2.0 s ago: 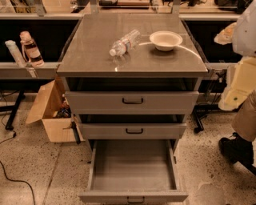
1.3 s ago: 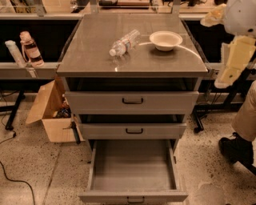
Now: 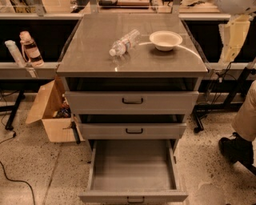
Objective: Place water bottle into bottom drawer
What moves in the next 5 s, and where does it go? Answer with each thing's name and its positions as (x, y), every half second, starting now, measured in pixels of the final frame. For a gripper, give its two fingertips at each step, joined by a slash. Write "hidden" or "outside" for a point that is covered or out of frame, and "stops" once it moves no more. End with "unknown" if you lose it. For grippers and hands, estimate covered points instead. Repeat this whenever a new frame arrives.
yellow-fingered robot gripper: (182, 3)/(224, 62) (182, 4)/(220, 63) (182, 4)/(217, 61) (181, 2)/(213, 57) (180, 0)/(208, 50) (179, 0)/(204, 46) (174, 0)/(199, 46) (167, 0)/(190, 48) (161, 1)/(182, 50) (154, 3)/(175, 51) (148, 6)/(169, 53)

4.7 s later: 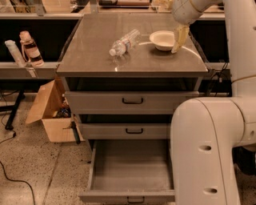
yellow-fingered robot gripper: (152, 3)/(173, 52) (145, 6)/(166, 54) (136, 8)/(158, 55) (128, 11)/(153, 55) (121, 14)/(147, 55) (118, 14)/(145, 55) (121, 13)/(146, 54) (120, 13)/(145, 54) (118, 16)/(143, 56) (116, 17)/(141, 57) (114, 19)/(139, 59)

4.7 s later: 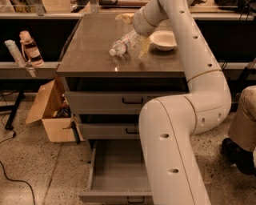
clear plastic water bottle: (125, 42) (125, 42) (125, 42) (125, 42) (125, 42) (125, 42) (125, 42) (125, 42) (124, 42) (124, 40) (124, 36)
yellow-fingered robot gripper: (116, 18)/(140, 58) (113, 21)/(138, 60) (110, 28)/(137, 64) (109, 28)/(136, 64) (108, 27)/(136, 64) (108, 28)/(134, 63) (107, 30)/(130, 61) (110, 39)/(123, 56) (112, 42)/(122, 54) (112, 41)/(122, 53) (112, 37)/(122, 49)

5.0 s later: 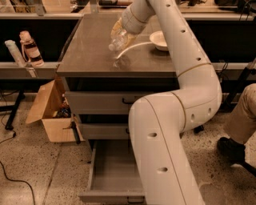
clear plastic water bottle: (124, 36) (122, 26) (125, 23) (129, 26) (134, 38) (132, 43) (131, 45) (137, 46) (140, 51) (142, 58) (139, 66)
yellow-fingered robot gripper: (112, 37)/(122, 49) (110, 27)/(120, 40) (112, 24)/(123, 37) (115, 26)/(127, 39) (121, 37)/(132, 51) (118, 41)/(128, 57) (117, 43)/(127, 58) (122, 42)/(131, 60) (126, 45)/(134, 65) (126, 51)/(135, 72) (124, 59)/(130, 80)

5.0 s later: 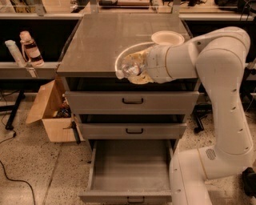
clear plastic water bottle: (139, 66) (140, 67) (139, 70) (142, 82) (144, 94) (145, 106) (146, 114) (149, 122) (151, 131) (152, 134) (152, 138)
yellow-fingered robot gripper: (124, 59)/(130, 80) (124, 60)/(131, 81) (124, 64)/(130, 84) (128, 74)/(133, 95) (132, 87)/(134, 107) (132, 97)/(135, 117) (134, 105)/(136, 125) (139, 113)/(140, 132) (143, 123)/(142, 140) (143, 127)/(143, 143) (144, 131)/(143, 147)

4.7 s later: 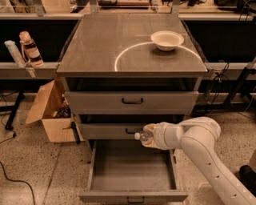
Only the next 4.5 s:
clear plastic water bottle: (152, 135) (151, 140) (150, 144) (149, 148) (149, 152) (149, 154) (150, 156) (151, 158) (153, 159) (153, 160)
yellow-fingered robot gripper: (144, 128)/(143, 145) (144, 133)/(143, 148) (143, 138)/(142, 153) (141, 142)/(141, 156) (141, 145)/(140, 159) (142, 148)/(141, 162) (143, 151)/(142, 164) (145, 152)/(143, 165) (148, 153)/(146, 166) (147, 154)/(146, 167)

